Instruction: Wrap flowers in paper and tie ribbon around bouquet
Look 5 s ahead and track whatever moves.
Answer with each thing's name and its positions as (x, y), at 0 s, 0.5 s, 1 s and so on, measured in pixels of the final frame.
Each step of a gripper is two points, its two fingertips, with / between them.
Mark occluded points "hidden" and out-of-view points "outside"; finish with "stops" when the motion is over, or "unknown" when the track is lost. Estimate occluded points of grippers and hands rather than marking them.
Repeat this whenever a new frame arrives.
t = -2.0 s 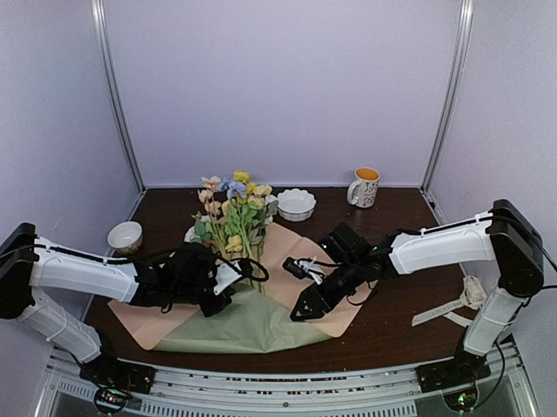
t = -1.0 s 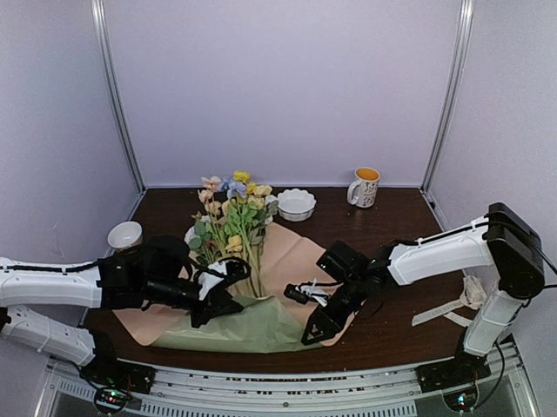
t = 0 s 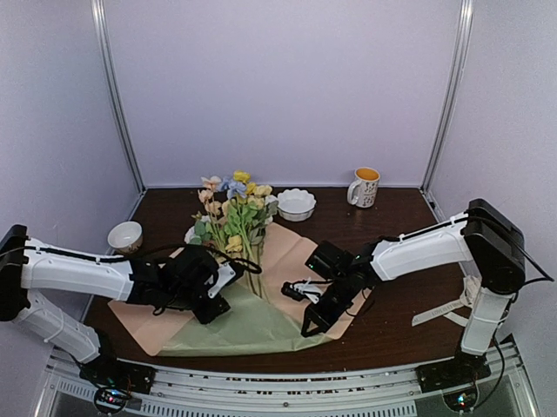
robot's left gripper: (219, 297)/(229, 309) (240, 311)/(247, 326) (249, 325)/(252, 331) (219, 348)/(220, 349) (212, 358)/(212, 358) stops
robot's right gripper: (304, 334)/(304, 334) (303, 331)/(303, 331) (302, 331)/(302, 331) (299, 329)/(299, 329) (301, 328)/(301, 328) (307, 325)/(312, 322) (307, 229)/(339, 208) (305, 207)/(315, 200) (278, 333)/(278, 333) (267, 353)/(267, 353) (315, 338)/(315, 338)

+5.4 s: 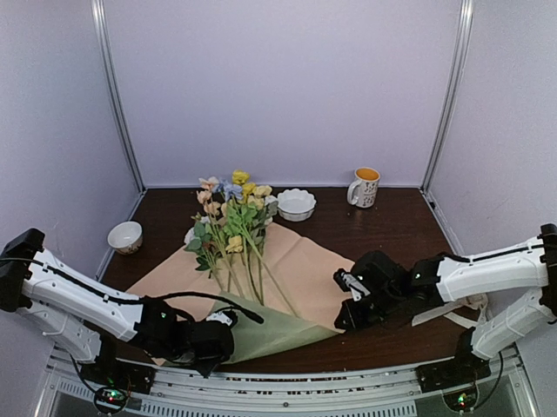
robot's left gripper: (213, 356)/(213, 356) (213, 356)/(213, 356) (212, 355)/(212, 356) (210, 355)/(210, 356) (209, 355)/(210, 356) (208, 356)/(209, 356) (208, 356)/(208, 356) (206, 356)/(207, 356) (194, 337)/(207, 347) (189, 343)/(203, 353) (189, 353)/(199, 358)
robot's right gripper: (336, 324)/(337, 324) (311, 313)/(312, 313) (284, 322)/(285, 321) (277, 302)/(288, 295) (256, 314)/(266, 307) (256, 320)/(267, 312) (257, 318)/(266, 310) (256, 323)/(256, 323) (265, 316)/(265, 316) (268, 313)/(268, 313) (268, 313)/(268, 313)

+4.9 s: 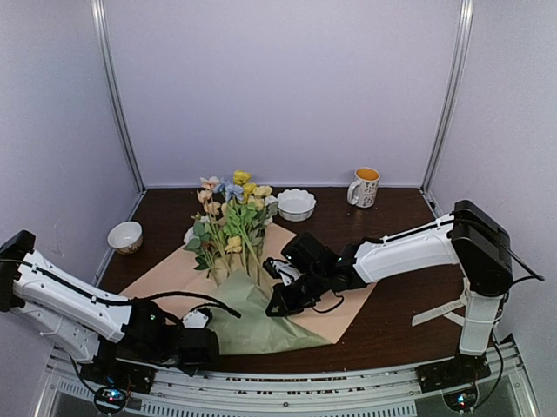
robot's left gripper: (189, 352)/(198, 358) (227, 340)/(235, 346) (193, 349)/(201, 352) (175, 354)/(183, 355) (157, 348)/(171, 353) (168, 329)/(195, 335) (157, 338)/(187, 333) (148, 348)/(176, 337) (145, 356)/(172, 341) (143, 360)/(168, 344) (142, 362)/(167, 347)
robot's right gripper: (268, 313)/(268, 313) (269, 313)/(269, 313) (270, 314)/(270, 314) (271, 314)/(271, 314) (273, 316)/(273, 316) (272, 315)/(272, 315) (272, 314)/(272, 314) (268, 313)/(268, 313) (270, 315)/(270, 315) (271, 312)/(271, 312) (276, 294)/(284, 293)

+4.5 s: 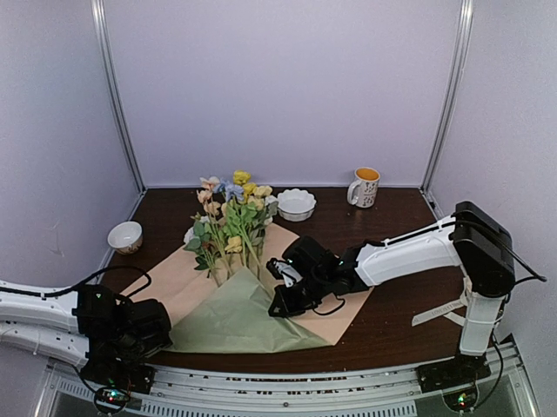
robot's left gripper: (143, 361)/(168, 345) (142, 362)/(167, 347) (142, 362)/(167, 348) (142, 362)/(167, 348) (142, 362)/(167, 348) (143, 361)/(167, 348) (149, 352)/(166, 336) (143, 352)/(161, 338) (141, 347)/(162, 337) (149, 347)/(166, 339) (156, 343)/(156, 343)
robot's right gripper: (271, 312)/(271, 312) (274, 298)/(282, 296) (293, 306)/(297, 305) (262, 317)/(265, 317) (280, 265)/(285, 264) (215, 333)/(218, 332) stops

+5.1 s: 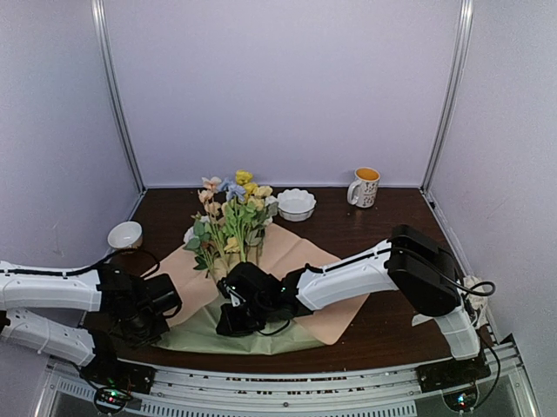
peach and green wrapping paper: (245, 292) (246, 291) (245, 291) (245, 291) (245, 291) (245, 292) (245, 293) (246, 292) (250, 287) (258, 282) (266, 282)
robot's left gripper: (155, 339)/(155, 339) (181, 294)/(181, 294) (199, 297)/(199, 297) (151, 335)/(175, 324) (149, 339)/(176, 320) (156, 351)/(181, 330) (158, 355)/(174, 339) (163, 347)/(163, 347) (168, 319)/(168, 319) (194, 307)/(194, 307) (208, 295)/(208, 295)

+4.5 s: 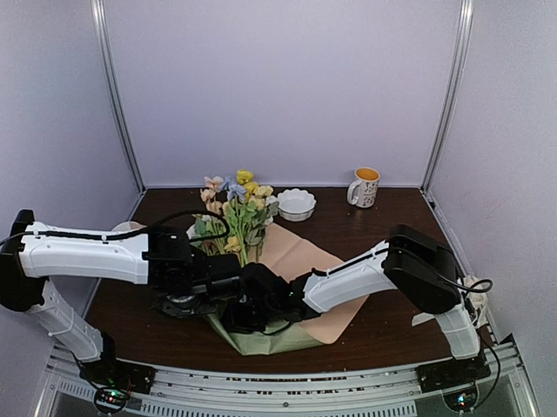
peach and green wrapping paper: (258, 281) (266, 282) (273, 283) (278, 288) stops
robot's left gripper: (193, 307)/(193, 307) (208, 295)/(208, 295) (229, 304)/(229, 304) (250, 317)/(250, 317) (253, 319)/(253, 319) (255, 319)/(255, 319) (261, 302)/(273, 313) (276, 319)/(280, 326) (285, 340)/(289, 346) (293, 339)/(301, 353) (245, 297)/(253, 305)
robot's right gripper: (219, 325)/(222, 326) (218, 323)/(220, 324) (236, 291)/(239, 293) (265, 243)/(271, 249) (280, 244)/(293, 254) (255, 268)/(270, 278) (255, 265)/(255, 265) (255, 262)/(255, 262) (258, 256)/(258, 256) (263, 264)/(263, 264) (262, 263)/(263, 263)

